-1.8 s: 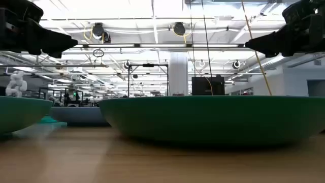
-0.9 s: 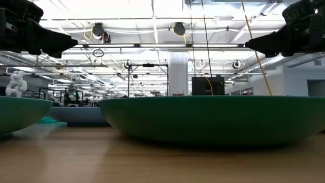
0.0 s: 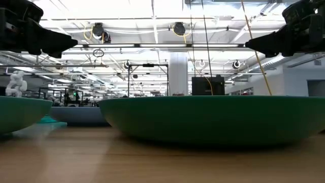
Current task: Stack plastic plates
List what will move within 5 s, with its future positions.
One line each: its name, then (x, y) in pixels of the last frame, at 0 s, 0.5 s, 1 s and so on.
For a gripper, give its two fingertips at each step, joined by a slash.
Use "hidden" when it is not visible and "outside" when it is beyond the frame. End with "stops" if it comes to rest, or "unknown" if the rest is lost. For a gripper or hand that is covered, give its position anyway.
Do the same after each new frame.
robot's left gripper: (77, 43)/(71, 39) (77, 43)/(71, 39) (77, 43)/(71, 39) (77, 42)/(71, 38) (73, 6)/outside outside outside outside outside stops
robot's right gripper: (251, 47)/(247, 48) (251, 47)/(247, 48) (251, 45)/(247, 48) (245, 23)/(242, 29) (227, 19)/(225, 25) (211, 23)/(210, 31) (190, 37)/(189, 42) (189, 49)/(187, 52) (205, 66)/(208, 70) (190, 54)/(194, 60) (201, 77)/(205, 81)

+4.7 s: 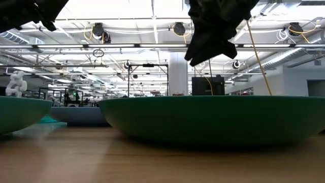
dark green plastic plate: (217, 121) (217, 121) (217, 121) (217, 121) (217, 121) (217, 121) (212, 121) (179, 119) (204, 80) (269, 54) (288, 67)
robot's right gripper: (187, 59)/(191, 64) (223, 91)/(228, 92) (229, 101)/(235, 102) (225, 100)/(234, 101) (222, 104)/(231, 105) (213, 111)/(222, 112) (216, 111)/(219, 111) (217, 109)/(218, 109) (221, 78)/(221, 78) (273, 46)/(273, 46) (312, 53)/(313, 53)

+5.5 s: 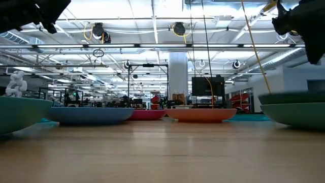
robot's left gripper: outside (76, 15)/(70, 3) (86, 23)/(82, 10) outside (126, 6)/outside (38, 44)/(33, 32) (1, 62)/outside outside outside outside outside
robot's right gripper: (308, 59)/(310, 61) (240, 24)/(239, 30) (217, 5)/(214, 9) outside outside outside stops

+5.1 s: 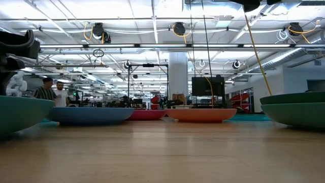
teal green plastic plate: (6, 115) (10, 114) (18, 115) (31, 108) (75, 84) (126, 55) (165, 37) (153, 56) (151, 55) (149, 54) (146, 53)
robot's left gripper: outside outside (5, 105)/(3, 106) (22, 86)/(21, 86) (63, 29)/(62, 28) (113, 10)/(113, 9) (138, 18)/(138, 18) (132, 28)/(133, 28) (128, 26)/(129, 26) (126, 24)/(126, 24) (126, 23)/(127, 23)
robot's right gripper: outside outside outside outside outside outside outside outside (219, 15)/(226, 22) (203, 6)/(209, 14) (199, 13)/(205, 18)

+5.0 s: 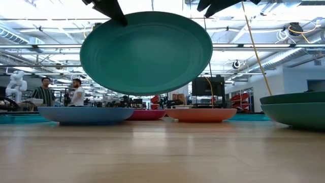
teal green plastic plate: (146, 53) (147, 53) (148, 54) (170, 53) (261, 39) (291, 45) (299, 75) (306, 99) stops
robot's left gripper: (126, 23)/(127, 23) (126, 23)/(127, 23) (126, 23)/(127, 23) (125, 22)/(128, 22) (127, 16)/(131, 17) (125, 17)/(130, 18) (126, 17)/(131, 18) (125, 20)/(130, 20) (119, 22)/(123, 22) stops
robot's right gripper: (199, 13)/(205, 18) (194, 38)/(201, 40) (195, 39)/(196, 39) (200, 40)/(201, 40) (274, 36)/(274, 36) (298, 47)/(298, 47) (314, 69)/(314, 70) (273, 65)/(274, 68) (294, 74)/(292, 75) (293, 98)/(293, 98) (283, 98)/(283, 98)

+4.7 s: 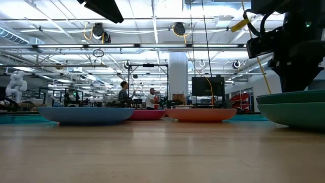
blue plastic plate: (86, 116) (86, 116) (86, 116) (86, 116) (86, 116) (86, 116) (86, 116) (86, 116) (86, 116) (101, 102) (115, 87)
robot's left gripper: (119, 22)/(123, 21) (118, 21)/(123, 20) (118, 21)/(123, 19) (114, 24)/(117, 23) (87, 70)/(88, 72) (103, 87)/(102, 90) (109, 100)/(106, 102) (101, 110)/(99, 112) (101, 110)/(100, 112) (101, 111)/(100, 111) (109, 84)/(109, 84)
robot's right gripper: (287, 103)/(287, 103) (280, 86)/(280, 86) (252, 53)/(252, 53) (232, 3)/(232, 3) outside outside (235, 2)/(235, 2) (235, 2)/(235, 2) (235, 2)/(235, 2) (235, 2)/(235, 2) (233, 4)/(233, 4)

